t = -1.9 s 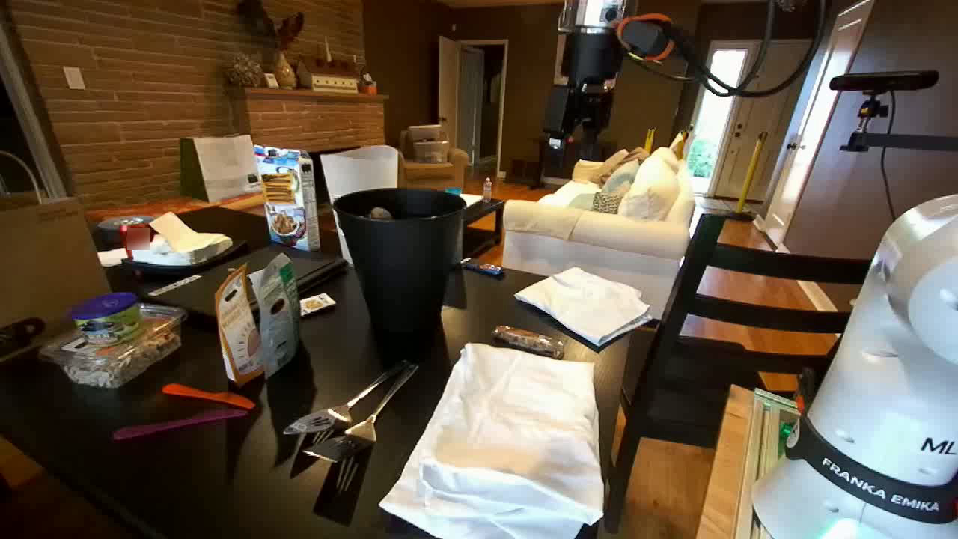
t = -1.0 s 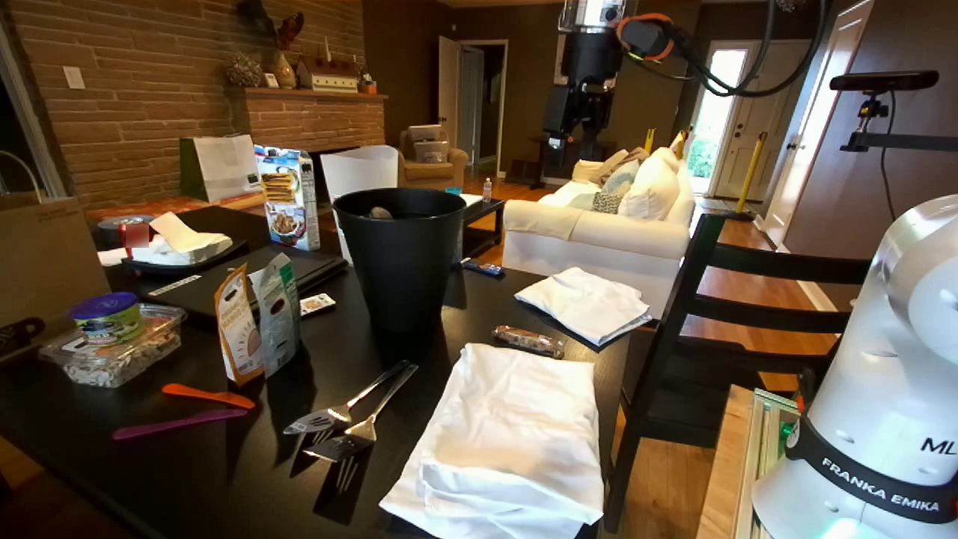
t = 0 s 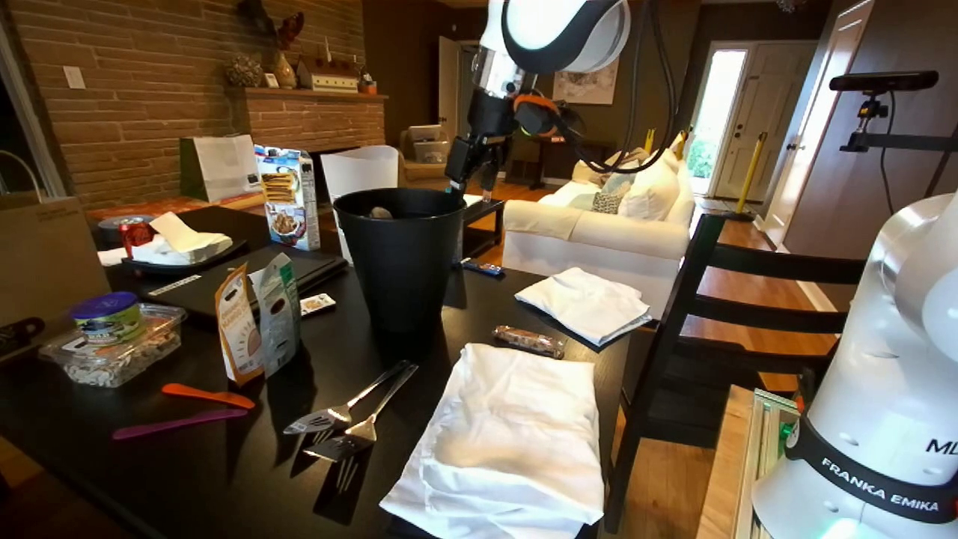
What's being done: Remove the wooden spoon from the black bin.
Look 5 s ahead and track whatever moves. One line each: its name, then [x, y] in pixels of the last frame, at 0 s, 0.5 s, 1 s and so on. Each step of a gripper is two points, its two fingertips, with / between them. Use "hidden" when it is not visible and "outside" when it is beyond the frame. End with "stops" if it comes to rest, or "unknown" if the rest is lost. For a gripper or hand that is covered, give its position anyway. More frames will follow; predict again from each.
wooden spoon: [394, 265] [394, 265] [394, 265] [394, 265] [394, 265] [394, 265] [394, 265] [394, 265] [395, 264] [396, 257] [400, 240]
gripper: [486, 189]/[457, 201] [480, 190]/[452, 201] [452, 190]/[430, 204] [422, 202]/[403, 219] [400, 202]/[383, 217] [388, 203]/[377, 212] [392, 208]/[378, 220] [393, 201]/[376, 215] [389, 211]/[384, 215] [390, 212]/[388, 214] [389, 187]/[387, 189]

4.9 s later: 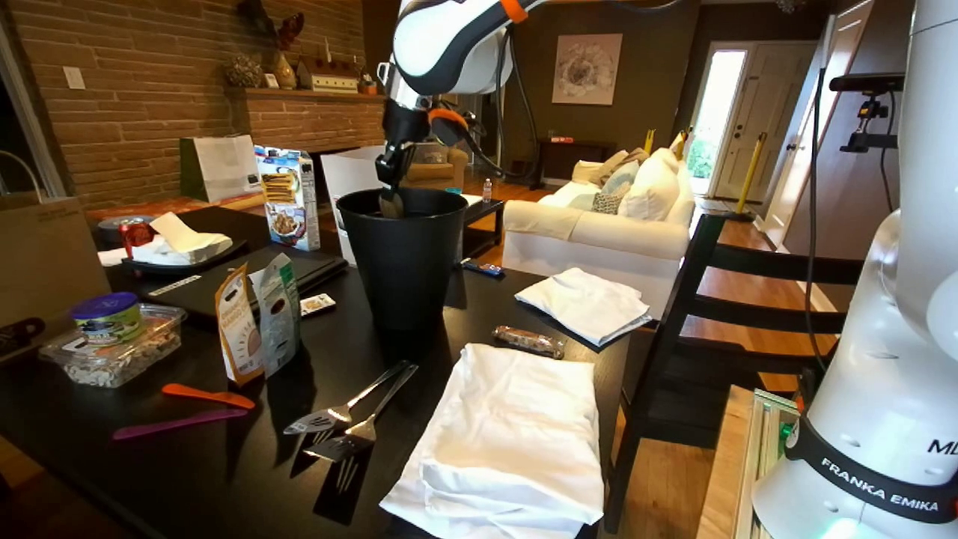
wooden spoon: [397, 252] [407, 208] [418, 165] [430, 126] [456, 147] [482, 167] [507, 186] [519, 204] [518, 226] [510, 246] [504, 262]
gripper: [390, 196]/[388, 198] [390, 155]/[388, 157] [412, 101]/[410, 102] [435, 71]/[433, 72] [483, 66]/[481, 68] [500, 101]/[499, 103] [512, 135]/[512, 137] [525, 159]/[525, 161] [522, 181]/[522, 183] [517, 211]/[517, 214] [504, 231]/[503, 233]

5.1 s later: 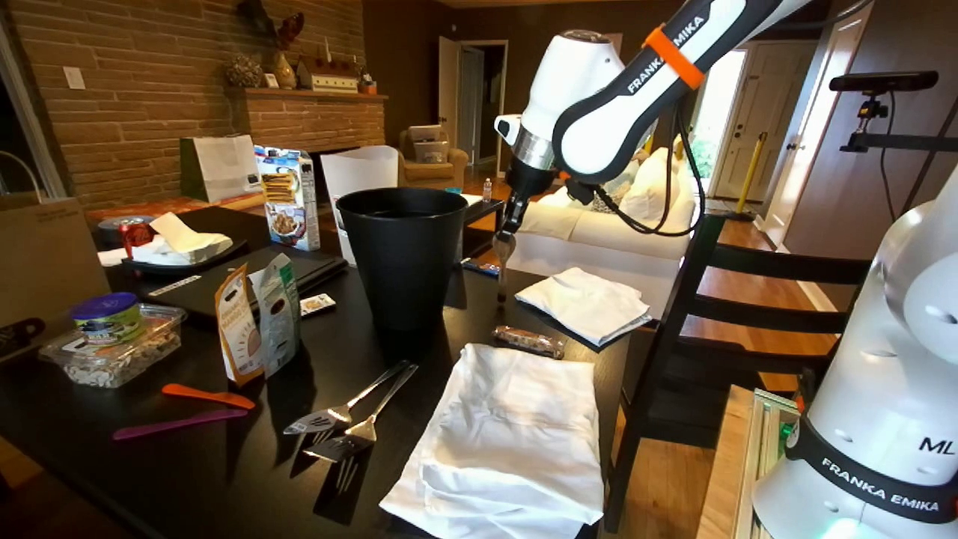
wooden spoon: [503, 265] [501, 272] [499, 278] [499, 285] [497, 294] [497, 301] [492, 306] [486, 311] [480, 317] stops
gripper: [503, 235]/[503, 238] [497, 248]/[496, 251] [495, 259]/[493, 262] [495, 275]/[493, 279] [489, 292]/[488, 295] [487, 308]/[486, 312] [478, 313]/[477, 316] [466, 323]/[464, 327] [460, 336]/[458, 340] [452, 340]/[450, 344] [448, 343]/[445, 346]

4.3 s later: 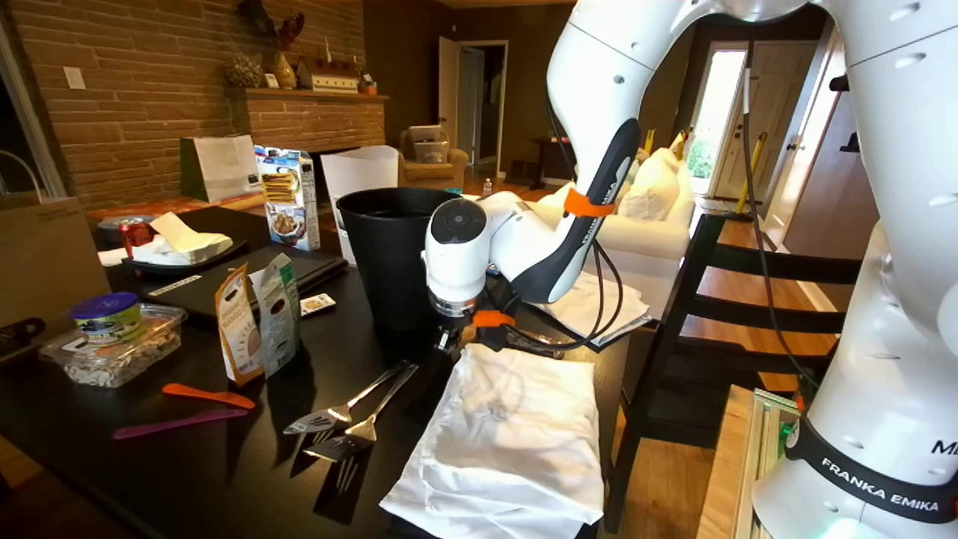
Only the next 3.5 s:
gripper: [454, 339]/[453, 343] [448, 342]/[446, 345] [447, 342]/[444, 346] [450, 345]/[437, 363] [441, 333]/[412, 360] [439, 294]/[410, 318] [469, 255]/[445, 281] [490, 222]/[467, 248]

